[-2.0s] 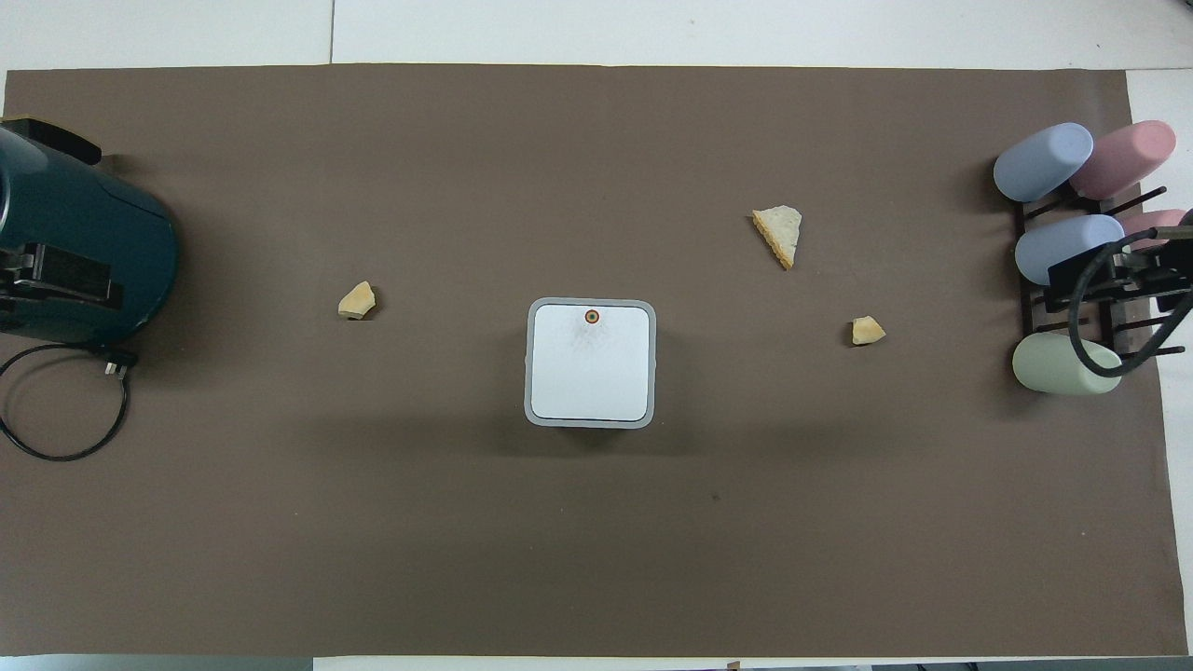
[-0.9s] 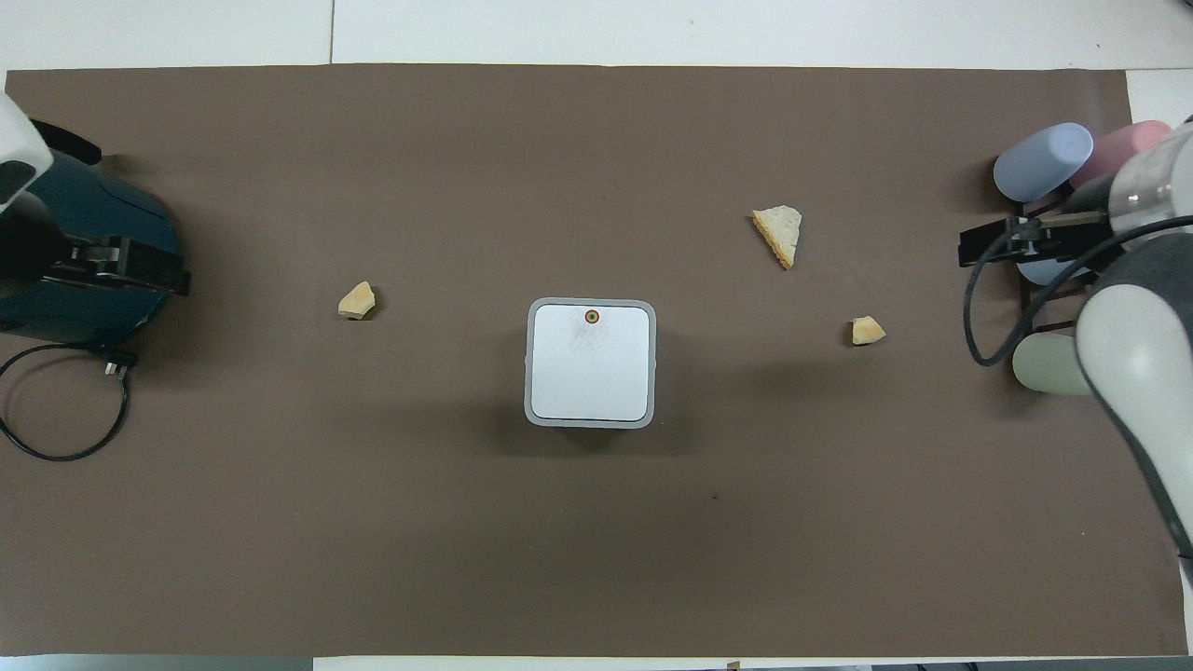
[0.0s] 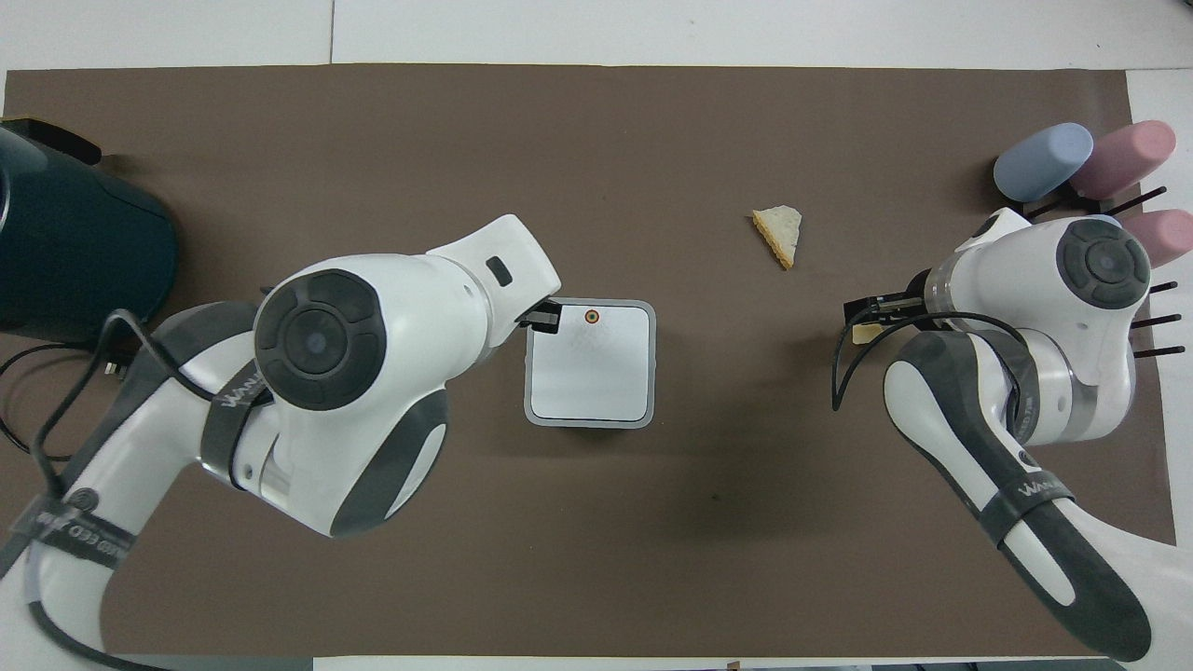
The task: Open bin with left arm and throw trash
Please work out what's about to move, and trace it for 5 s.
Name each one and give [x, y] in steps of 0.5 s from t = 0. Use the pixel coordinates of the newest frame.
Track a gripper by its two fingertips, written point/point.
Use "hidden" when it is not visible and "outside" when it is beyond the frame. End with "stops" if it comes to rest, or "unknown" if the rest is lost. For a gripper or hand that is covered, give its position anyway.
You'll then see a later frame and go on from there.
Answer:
white bin lid: [591, 362] [591, 362] [591, 362] [591, 370] [589, 408] stops
small bread chunk: [867, 330] [867, 330] [867, 330] [853, 321] [736, 303] [605, 335] [588, 349] stops
robot's left gripper: [517, 296]/[515, 295] [579, 296]/[578, 296] [592, 313]/[591, 313] [533, 363]/[532, 362] [361, 328]/[348, 328] [234, 302]/[149, 304] [150, 279]/[50, 282] [246, 244]/[160, 243] [349, 267]/[278, 264] [387, 299]/[324, 298] [369, 298]/[349, 299]
robot's right gripper: [922, 309]/[855, 315] [895, 320]/[843, 326] [872, 326]/[860, 328] [878, 307]/[874, 308] [740, 296]/[737, 294] [611, 330]/[597, 322] [652, 338]/[584, 306] [787, 246]/[717, 255] [820, 214]/[758, 233] [820, 216]/[760, 235] [811, 229]/[758, 246]

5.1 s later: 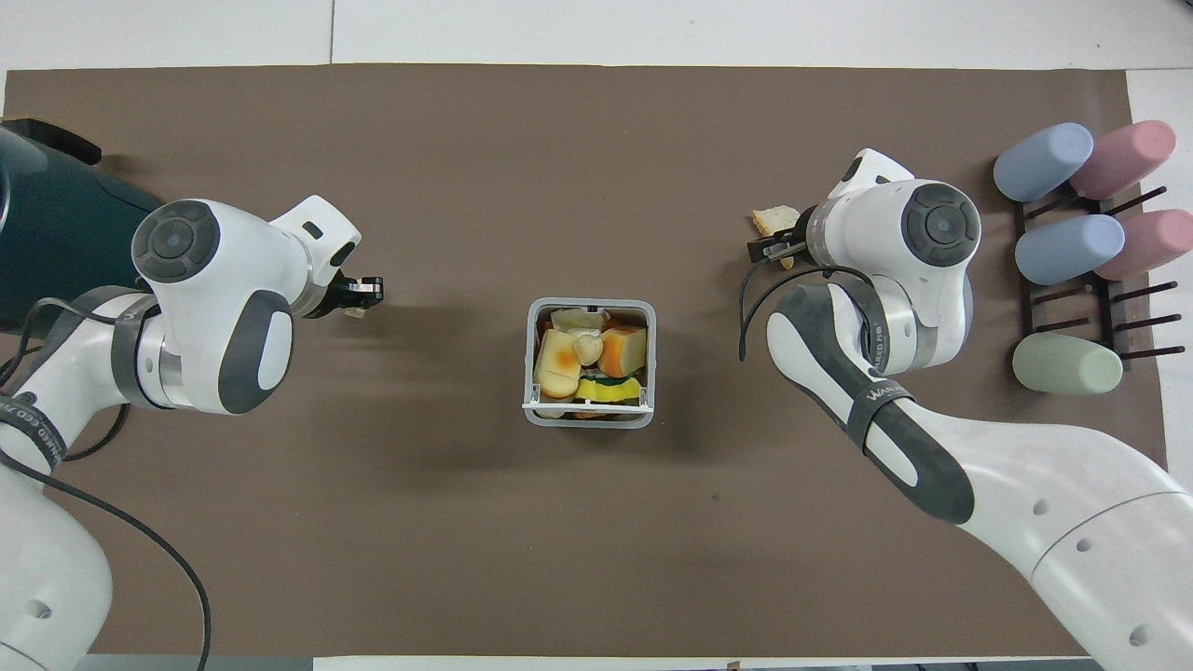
small bread chunk: [356, 300] [384, 292] [552, 334] [588, 335] [588, 337] hidden hidden hidden hidden hidden hidden
triangular bread slice: [779, 233] [777, 231] [777, 231] [781, 222] [755, 235] hidden hidden [578, 346] [580, 335] stops
robot's left gripper: [364, 297]/[350, 298] [387, 284]/[379, 285] [543, 327]/[535, 328] [604, 342]/[554, 346] [539, 324]/[463, 335] [350, 301]/[268, 306] [199, 290]/[108, 291] [152, 288]/[52, 287] [140, 294]/[41, 294] stops
robot's right gripper: [807, 230]/[759, 246] [787, 235]/[772, 240] [787, 237]/[773, 241] [792, 232]/[782, 235] [769, 231]/[758, 232] [615, 298]/[603, 295] [586, 351]/[570, 346] [640, 354]/[565, 328] [807, 268]/[719, 249] [1020, 254]/[920, 247] [1109, 284]/[1006, 283]

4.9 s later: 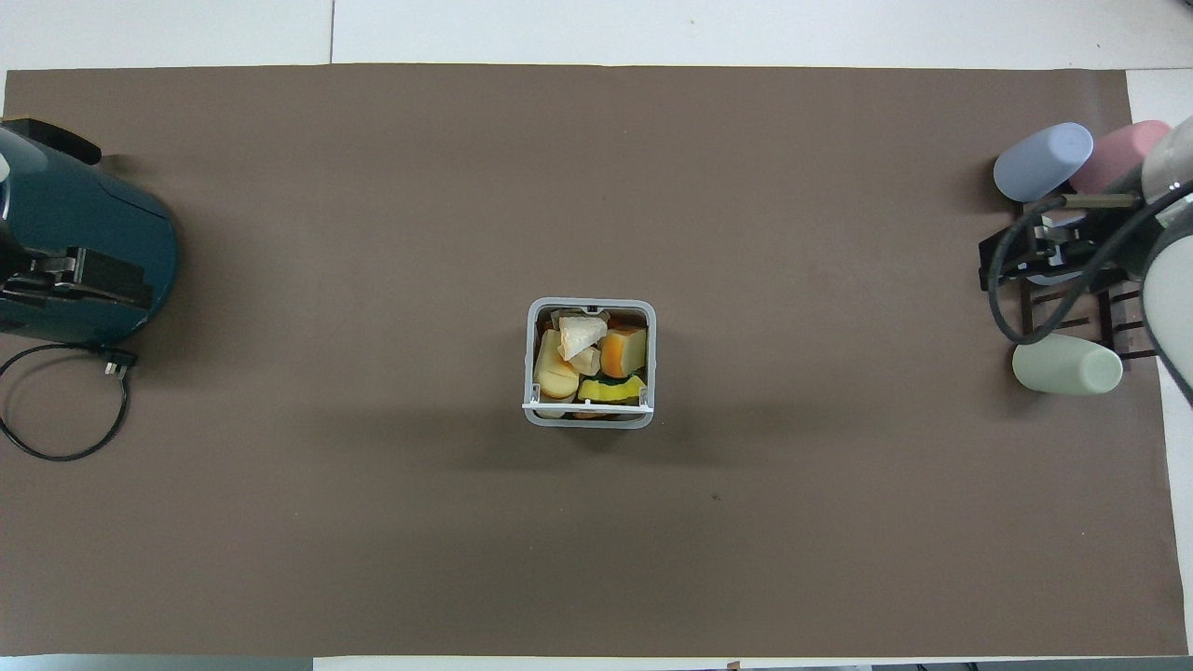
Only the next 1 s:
robot's right gripper: [1090, 281]/[988, 280] [1152, 292]/[1051, 288] [1160, 288]/[1059, 284]

